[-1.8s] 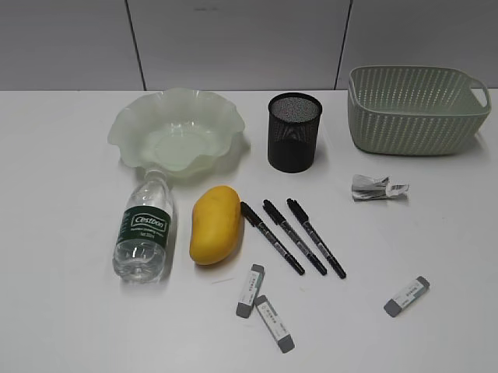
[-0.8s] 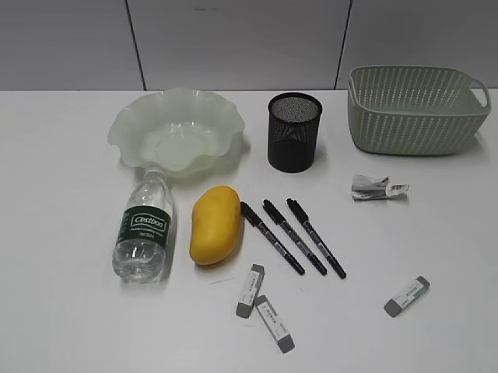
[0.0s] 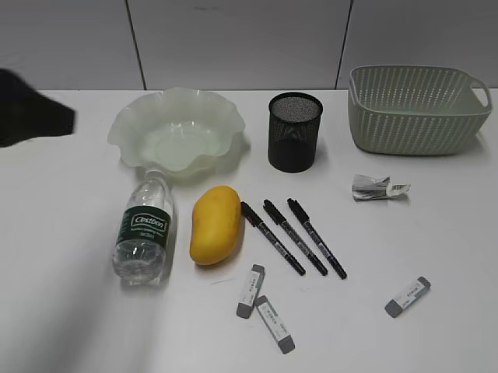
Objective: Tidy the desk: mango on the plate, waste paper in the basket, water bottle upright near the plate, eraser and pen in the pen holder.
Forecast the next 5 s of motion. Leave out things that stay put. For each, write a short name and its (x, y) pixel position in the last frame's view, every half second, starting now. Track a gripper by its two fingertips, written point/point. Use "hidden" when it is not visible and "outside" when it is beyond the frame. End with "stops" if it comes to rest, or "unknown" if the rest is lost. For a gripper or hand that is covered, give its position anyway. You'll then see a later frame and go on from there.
yellow mango: (215, 225) (214, 226) (215, 226) (207, 95) (191, 127) (188, 137) stops
robot's left gripper: (14, 117)/(53, 121) (196, 182)/(235, 191) (198, 208)/(238, 217) (187, 69)/(229, 72) (159, 99)/(197, 104) (119, 40)/(160, 50) outside stops
robot's right gripper: outside outside outside outside outside outside outside outside (477, 162)/outside (374, 185)/(399, 166) (375, 135)/(375, 134)

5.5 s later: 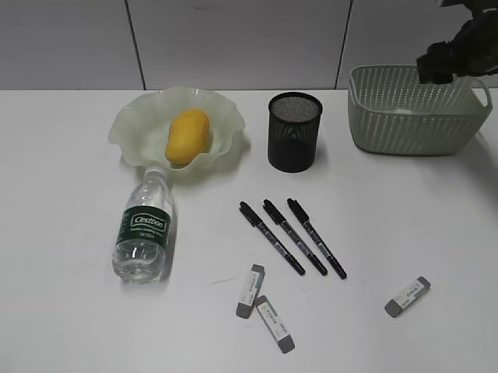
water bottle with green label: (144, 225) (144, 225) (144, 225) (144, 225) (142, 227) (128, 222) (133, 139) (151, 146) (147, 175) (141, 195) (141, 197)
robot's left gripper: outside outside outside outside/(16, 154) (132, 180)/(171, 183) (126, 204)/(158, 206) (112, 75)/(145, 83) (140, 123)/(167, 137) (133, 158)/(160, 172) (123, 160)/(157, 178) (62, 99)/(103, 114)
robot's right gripper: (428, 75)/(459, 69) outside outside stops

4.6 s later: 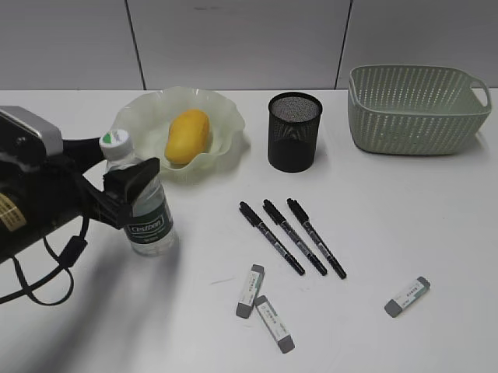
black marker pen: (316, 238) (316, 238) (316, 238) (316, 238) (316, 238) (317, 238) (320, 237) (314, 198) (298, 110) (295, 92) (298, 107)
robot's left gripper: (119, 145)/(154, 164) (17, 94)/(60, 108) outside stops
robot's right gripper: outside outside outside outside (464, 176)/(494, 167) (304, 199)/(327, 189) (292, 218)/(314, 209) (300, 182)/(308, 179) outside (282, 69)/(305, 64) (370, 57)/(402, 44)

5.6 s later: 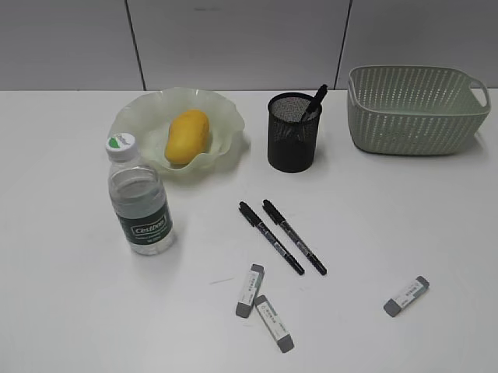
black marker pen: (272, 238) (272, 238) (272, 238) (272, 238) (272, 238) (272, 238) (265, 238) (281, 147) (282, 36) (287, 66) (291, 97)
robot's left gripper: outside outside (69, 70)/(87, 78) (300, 192)/(341, 208) (252, 209)/(279, 206) (247, 225)/(270, 222) (260, 220)/(268, 219) (278, 143)/(285, 143) (288, 12)/(295, 11) (298, 22)/(303, 22) (299, 70)/(306, 70)

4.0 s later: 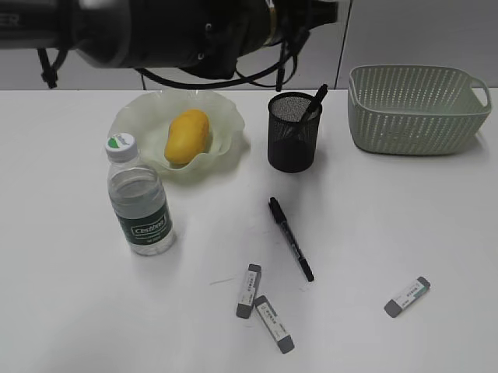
black marker pen: (282, 36) (287, 66) (291, 97) (295, 122) (296, 124) (296, 124) (296, 124) (296, 124) (296, 124) (296, 124) hidden
robot's left gripper: (288, 12)/(295, 11) (298, 22)/(303, 22) (299, 70)/(306, 70) (300, 63)/(324, 62) outside (262, 80)/(278, 87) (63, 67)/(84, 79) outside stops
robot's right gripper: outside outside outside outside outside outside outside outside outside outside (311, 188)/(337, 179)

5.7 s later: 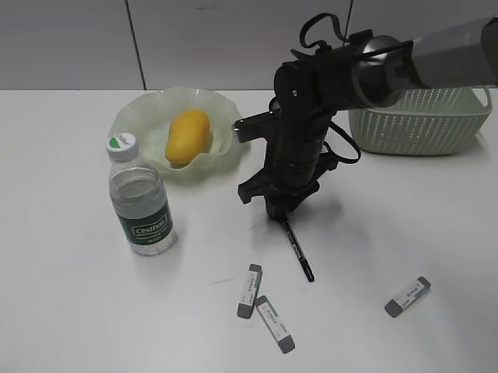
black marker pen: (291, 239) (280, 74) (301, 67) (291, 115) (284, 124) stops
grey and white eraser: (249, 291) (249, 291) (249, 291) (249, 291) (249, 291) (249, 291) (249, 291) (249, 291) (249, 291) (244, 290) (238, 290)
robot's left gripper: outside outside outside outside outside outside (9, 56)/(30, 62) (281, 225)/(308, 249) (237, 246)/(264, 264) (239, 261)/(266, 277) (250, 267)/(259, 272)
robot's right gripper: (271, 213)/(288, 206) (261, 38)/(270, 35) (307, 25)/(315, 24) (298, 34)/(331, 30) (453, 141)/(487, 125) outside stops

